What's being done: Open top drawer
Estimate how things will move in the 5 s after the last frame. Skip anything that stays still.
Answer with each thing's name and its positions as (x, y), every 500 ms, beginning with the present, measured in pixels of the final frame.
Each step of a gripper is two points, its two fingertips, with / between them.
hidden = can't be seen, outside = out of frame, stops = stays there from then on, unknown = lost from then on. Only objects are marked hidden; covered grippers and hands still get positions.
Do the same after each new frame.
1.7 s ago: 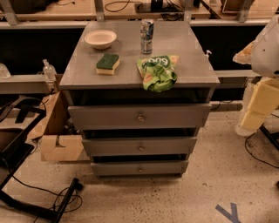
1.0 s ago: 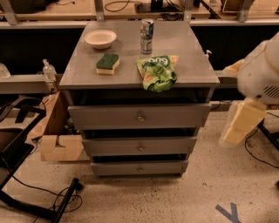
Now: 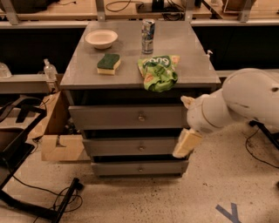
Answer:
robot gripper with yellow fingers: (182, 98)/(177, 155) (180, 100)/(173, 155) (178, 101)/(170, 155) (176, 101)/(169, 152) (174, 99)/(173, 146) (175, 97)/(177, 142) (177, 97)/(179, 136) (177, 101)/(178, 127) (178, 106)/(179, 122) stops

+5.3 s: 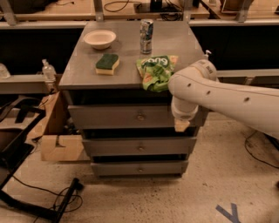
robot gripper with yellow fingers: (177, 101)/(179, 131) (177, 95)/(180, 143) (175, 92)/(177, 139) (175, 95)/(176, 137) (174, 103)/(174, 131) (174, 111)/(173, 127) (174, 114)/(174, 127) stops

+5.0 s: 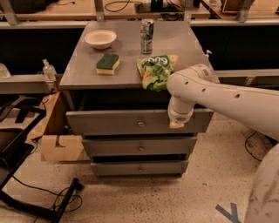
grey top drawer: (140, 116) (140, 117) (140, 118) (140, 118) (140, 119) (140, 121) (140, 123) stops
robot gripper with yellow fingers: (174, 115)/(175, 126) (175, 116)/(175, 125) (175, 116)/(175, 125) (175, 117)/(175, 124) (175, 118)/(175, 125) (175, 122)/(176, 129) (177, 126)/(177, 133) (176, 127)/(177, 133) (175, 128)/(175, 133) (174, 129)/(174, 135) (174, 133)/(174, 139)

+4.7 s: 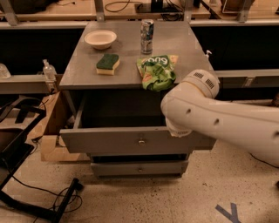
robot gripper with yellow fingers: (174, 130)/(174, 135) (174, 135)/(174, 141) (178, 137)/(179, 142) (183, 135)/(184, 141) (187, 132)/(188, 137) (188, 131)/(189, 137) (189, 130)/(190, 136) (188, 124)/(189, 129) (188, 122)/(188, 128) (187, 118)/(188, 122) (188, 118)/(189, 121)

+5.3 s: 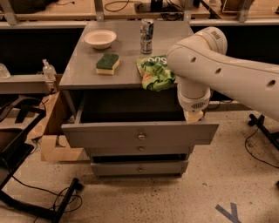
grey top drawer: (140, 122) (140, 122) (140, 122) (140, 122) (140, 122) (140, 124) (140, 127) (141, 130) (141, 134) (141, 137) (141, 140)
robot gripper with yellow fingers: (190, 119)/(191, 122) (190, 116)/(191, 119) (191, 112)/(192, 116) (191, 112)/(192, 115) (190, 116)/(191, 120) (190, 121)/(190, 124) (192, 125)/(193, 128) (191, 133)/(192, 137) (189, 140)/(190, 143) (186, 146)/(187, 149) (183, 152)/(184, 155)

